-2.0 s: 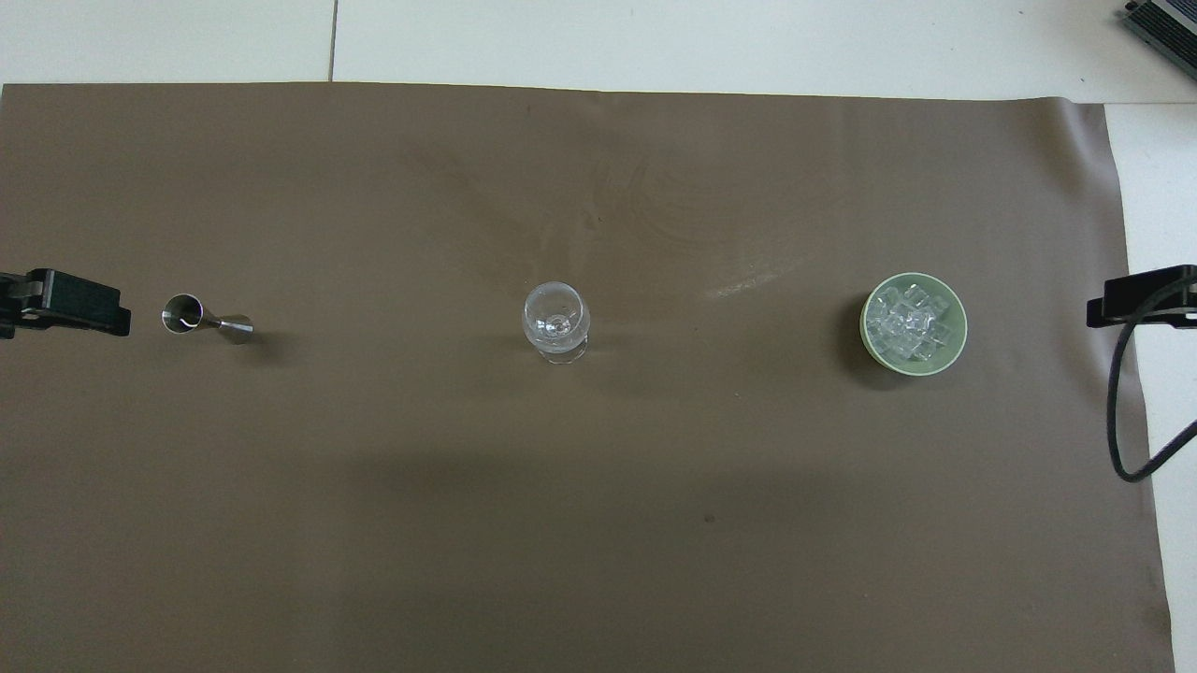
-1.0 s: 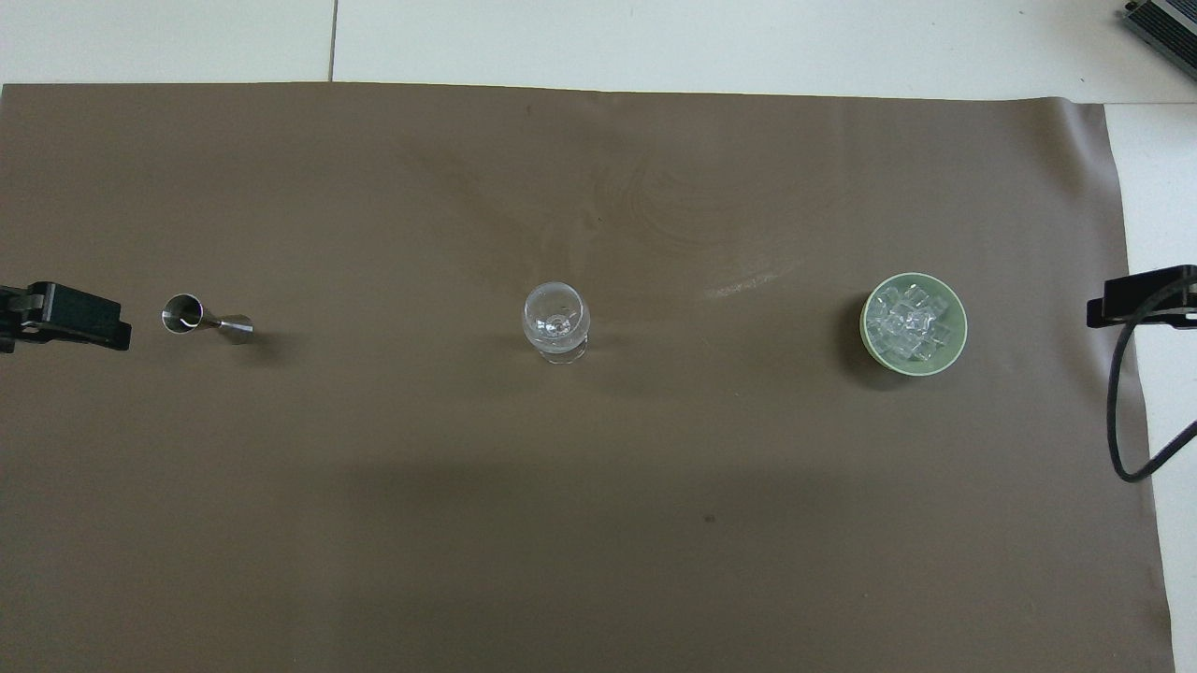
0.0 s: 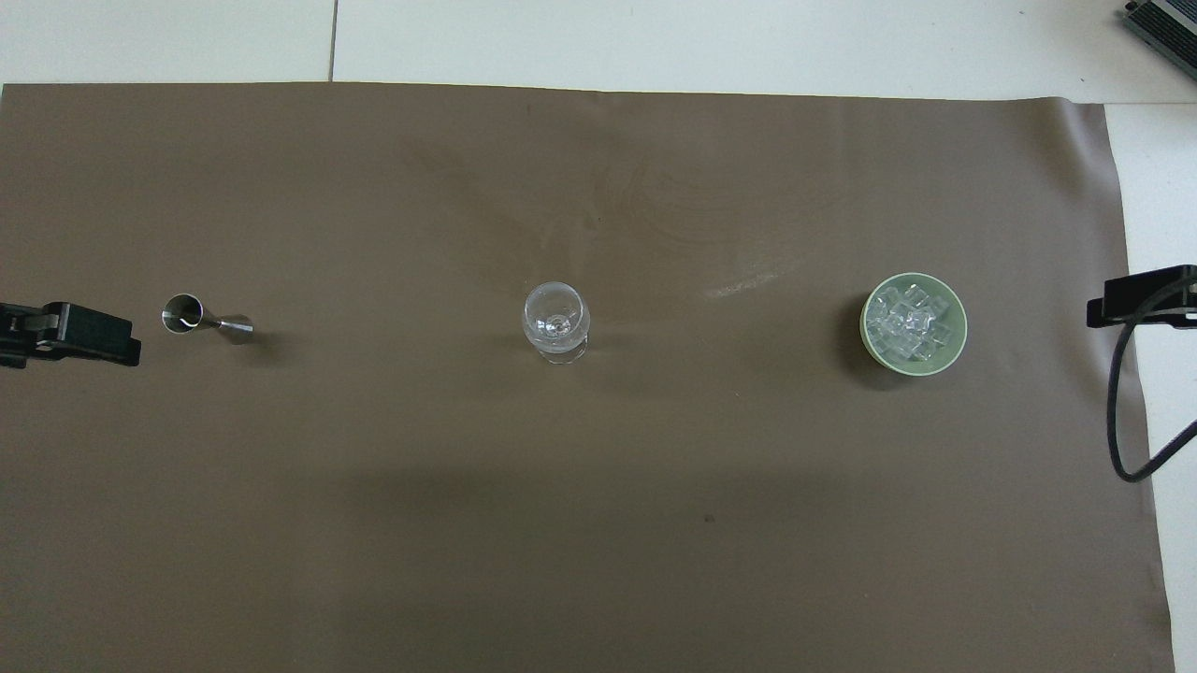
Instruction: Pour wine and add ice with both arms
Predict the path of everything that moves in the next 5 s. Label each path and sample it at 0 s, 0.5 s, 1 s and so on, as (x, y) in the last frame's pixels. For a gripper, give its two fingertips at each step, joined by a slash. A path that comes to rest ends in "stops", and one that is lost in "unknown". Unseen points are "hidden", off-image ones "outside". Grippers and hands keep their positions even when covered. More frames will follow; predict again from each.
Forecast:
robot's left gripper: (128, 353)/(21, 356) (94, 316)/outside (85, 256)/outside (72, 220)/outside (53, 212)/outside (85, 217)/(48, 288) (108, 236)/(88, 310) (143, 267)/(141, 335) (170, 303)/(175, 368) (192, 305)/(209, 368) (198, 304)/(219, 365)

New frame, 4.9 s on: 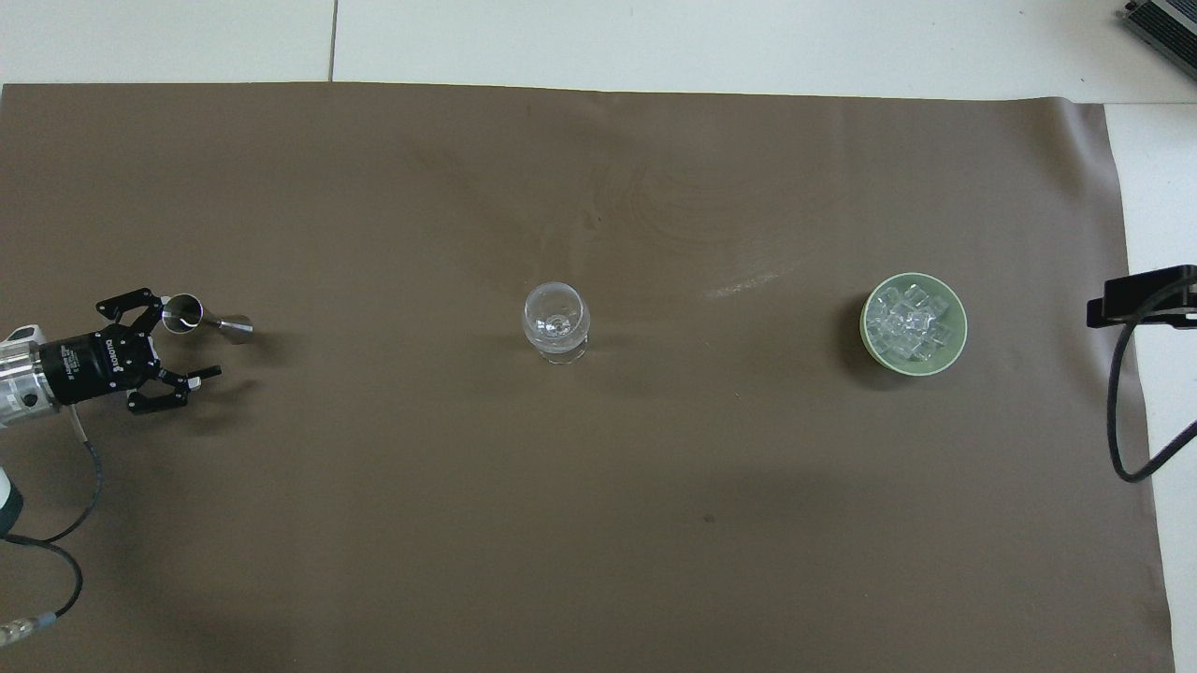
steel jigger: (206, 320) (206, 320) (206, 320) (206, 320) (206, 320) (206, 320) (207, 321) (206, 321) (198, 315) (177, 295) (170, 277)
robot's left gripper: (197, 305)/(218, 366) (198, 304)/(222, 364) (202, 309)/(227, 365) (198, 305)/(225, 357) (194, 301)/(223, 351) (208, 301)/(236, 348) (220, 309)/(234, 333) (220, 312)/(228, 326) (213, 306)/(221, 319) (194, 285)/(202, 299) (188, 265)/(197, 281)

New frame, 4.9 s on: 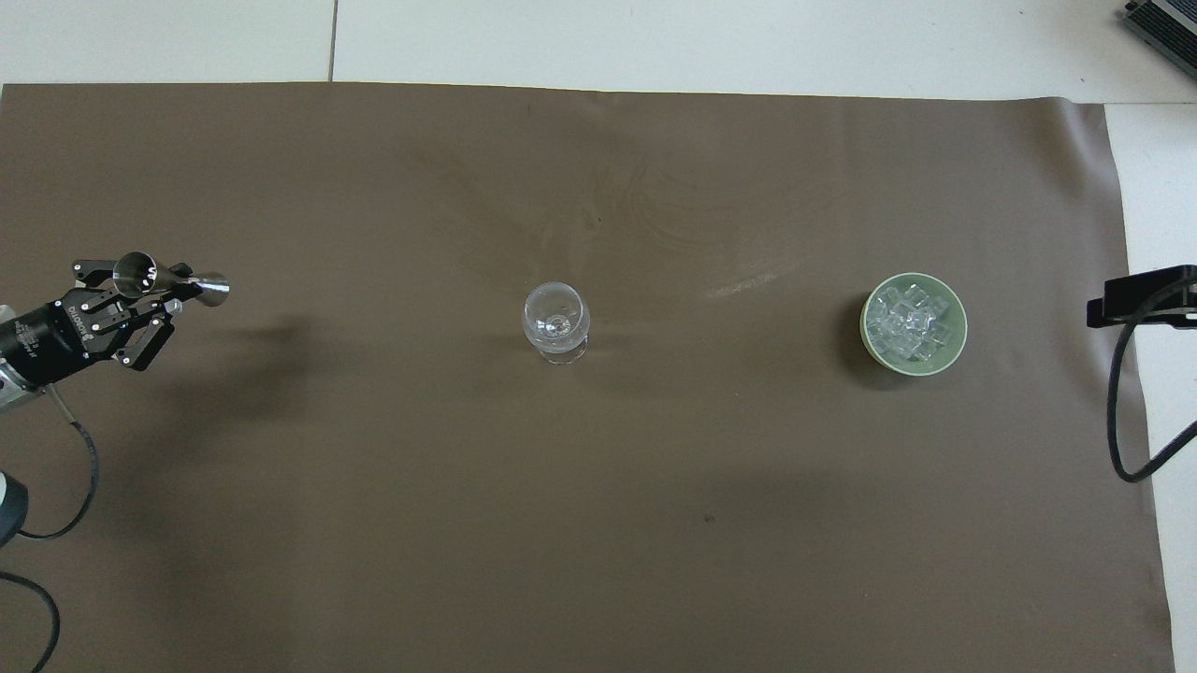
steel jigger: (168, 280) (180, 260) (204, 249) (256, 247) (310, 246) (374, 256) (431, 268) (466, 281) (496, 295) (506, 292) (501, 280)
robot's left gripper: (186, 269)/(195, 284) (200, 248)/(209, 265) (225, 235)/(233, 253) (288, 235)/(296, 254) (327, 236)/(335, 254) (390, 248)/(398, 266) (440, 258)/(448, 276) (474, 273)/(482, 291) (489, 282)/(496, 300) (502, 283)/(509, 301) (490, 258)/(497, 276)

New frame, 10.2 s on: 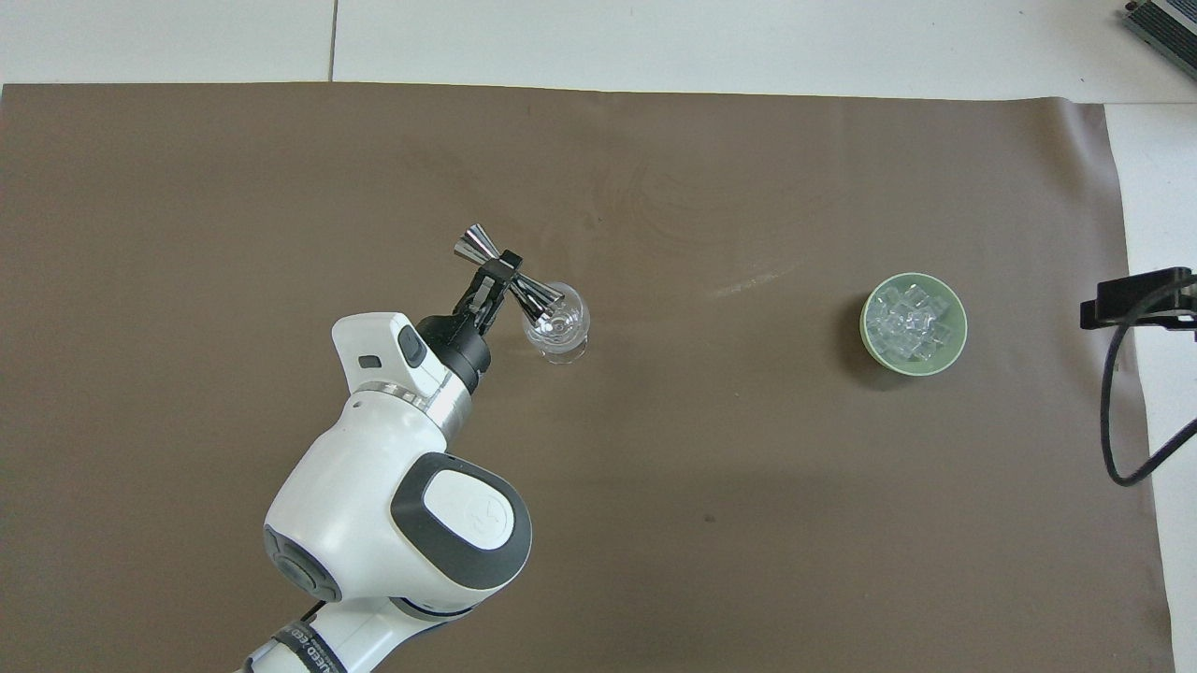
steel jigger: (509, 273) (505, 273) (505, 263) (475, 239) (437, 220) (373, 208) (310, 223) (244, 262) (192, 299) (174, 313) (164, 311)
robot's left gripper: (511, 253)/(505, 266) (504, 252)/(502, 267) (500, 240)/(501, 256) (468, 215)/(472, 231) (421, 195)/(427, 212) (358, 186)/(365, 203) (302, 200)/(312, 217) (245, 241)/(251, 260) (213, 281)/(216, 301) (196, 303)/(199, 322) (187, 297)/(190, 315)
robot's right gripper: outside/(1090, 316) (1168, 314)/(1065, 302) (1118, 296)/(1024, 294) (1059, 294)/(974, 301) (988, 287)/(918, 306) (953, 297)/(888, 317) (940, 309)/(883, 329) (927, 318)/(888, 332) (928, 317)/(889, 330) (924, 318)/(894, 328) (921, 316)/(898, 324)

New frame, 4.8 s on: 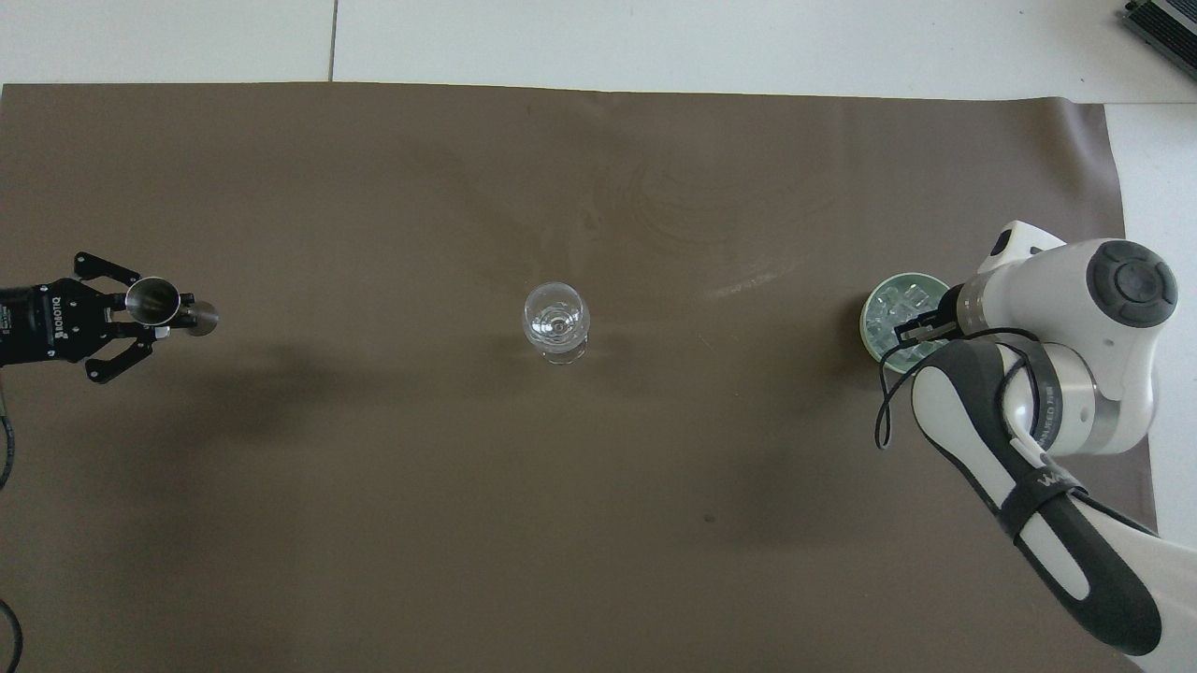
steel jigger: (168, 308) (159, 315) (152, 323) (154, 345) (158, 355) stops
robot's left gripper: (191, 300)/(194, 318) (181, 299)/(184, 316) (175, 316)/(179, 332) (174, 338)/(177, 353) (177, 348)/(181, 363) (173, 346)/(179, 375) (155, 332)/(169, 396) (138, 325)/(153, 391) (115, 325)/(126, 393) (70, 314)/(71, 383) (32, 289)/(14, 353)
robot's right gripper: (922, 317)/(896, 326) (918, 317)/(903, 322) (932, 306)/(916, 311) (940, 288)/(921, 291) (872, 268)/(852, 268) (740, 262)/(720, 258) (634, 276)/(616, 270) (567, 279)/(548, 272) (549, 290)/(530, 283) (548, 298)/(529, 292) (548, 302)/(529, 296)

